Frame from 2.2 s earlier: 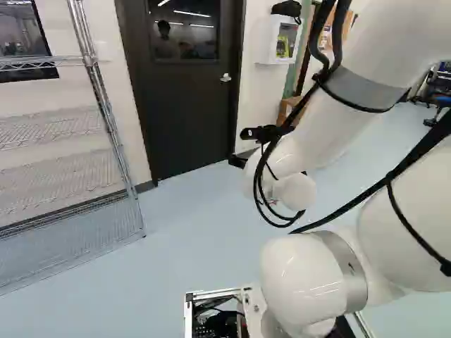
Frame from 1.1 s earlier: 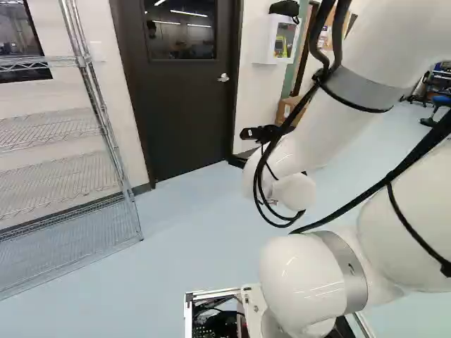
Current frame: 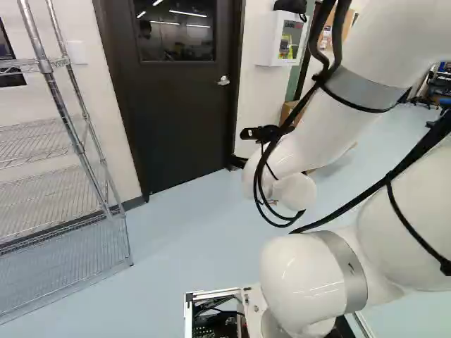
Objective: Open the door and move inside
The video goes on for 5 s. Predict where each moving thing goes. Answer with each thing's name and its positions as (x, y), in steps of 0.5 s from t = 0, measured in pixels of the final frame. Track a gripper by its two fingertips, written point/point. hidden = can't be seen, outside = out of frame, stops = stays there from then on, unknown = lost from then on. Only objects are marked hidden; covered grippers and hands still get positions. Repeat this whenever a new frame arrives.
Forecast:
dark door with window: (176, 89) (167, 93) (158, 97) (149, 101) (140, 107) (137, 113) (146, 115) (151, 117) (155, 118) stops
robot's right gripper: (233, 153)/(264, 152) (233, 153)/(264, 152) (233, 153)/(264, 152) (233, 153)/(264, 152) (233, 153)/(264, 152) (233, 153)/(264, 152) (233, 153)/(264, 152) (233, 153)/(264, 152) (233, 153)/(264, 151) (233, 144)/(263, 142) (232, 133)/(262, 132)

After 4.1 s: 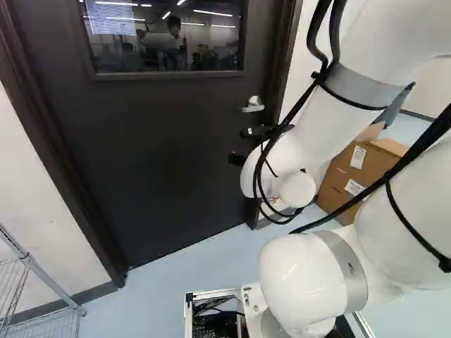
robot's right gripper: (233, 151)/(263, 150) (233, 142)/(263, 140) (232, 131)/(262, 130) (231, 120)/(262, 120) (230, 110)/(260, 110) (226, 107)/(255, 106) (222, 102)/(251, 100) (221, 101)/(249, 99) (219, 108)/(247, 106) (219, 116)/(246, 114) (219, 124)/(245, 121)

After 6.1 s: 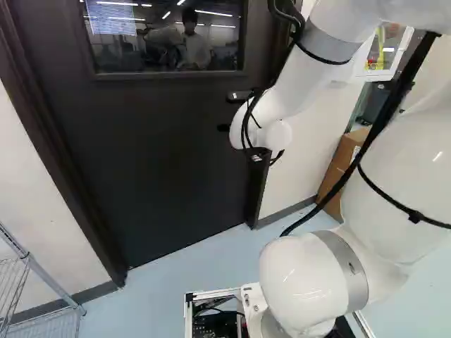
robot's right gripper: (221, 123)/(249, 121) (222, 116)/(250, 113) (222, 107)/(251, 105) (224, 98)/(253, 96) (228, 94)/(257, 92) (227, 100)/(255, 98) (226, 108)/(253, 106) (225, 114)/(251, 112) (225, 121)/(250, 119) stops

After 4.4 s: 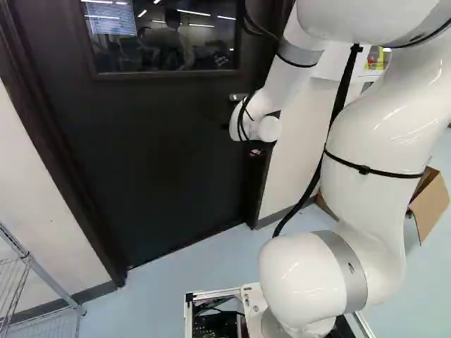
dark door with window: (155, 117) (154, 116) (153, 116) (151, 114) (149, 113) (147, 112) (144, 111) (141, 110) stops
robot's right gripper: (225, 124)/(250, 122) (224, 122)/(248, 120) (222, 118)/(246, 117) (219, 116)/(241, 114) (213, 114)/(235, 112) (205, 114)/(226, 111) (193, 118)/(214, 112) (185, 118)/(205, 111) (182, 117)/(202, 110) (184, 118)/(204, 111) (187, 121)/(207, 113)

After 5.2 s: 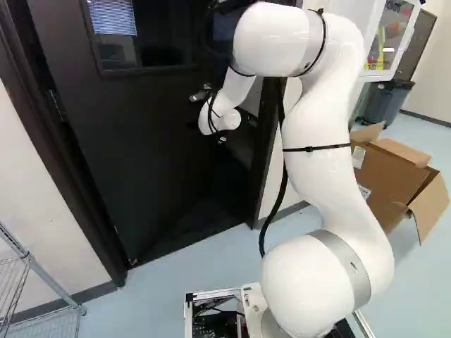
dark door with window: (139, 109) (139, 109) (139, 109) (139, 109) (139, 109) (139, 109) (139, 109) (139, 109) (139, 110) (149, 110) (161, 111)
robot's right gripper: (188, 122)/(209, 115) (191, 125)/(213, 118) (195, 128)/(218, 121) (200, 131)/(225, 125) (206, 134)/(232, 129) (214, 138)/(241, 134) (219, 141)/(247, 138) stops

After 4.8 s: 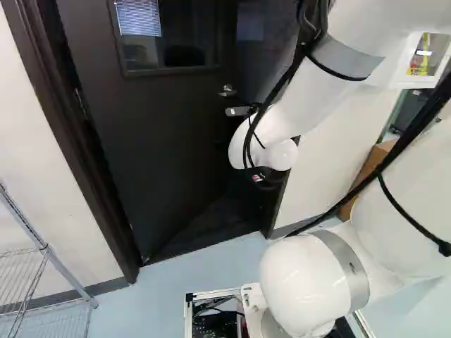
dark door with window: (159, 111) (163, 113) (163, 115) (163, 119) (163, 122) (162, 126) (161, 130) (160, 131) (159, 131) (155, 130) (149, 128)
robot's right gripper: (219, 141)/(247, 138) (219, 141)/(247, 138) (219, 141)/(247, 138) (219, 141)/(247, 138) (219, 141)/(247, 138) (219, 141)/(247, 138) (219, 141)/(247, 138) (218, 141)/(247, 137) (213, 138)/(240, 134) (204, 134)/(230, 130) (195, 131)/(221, 127)

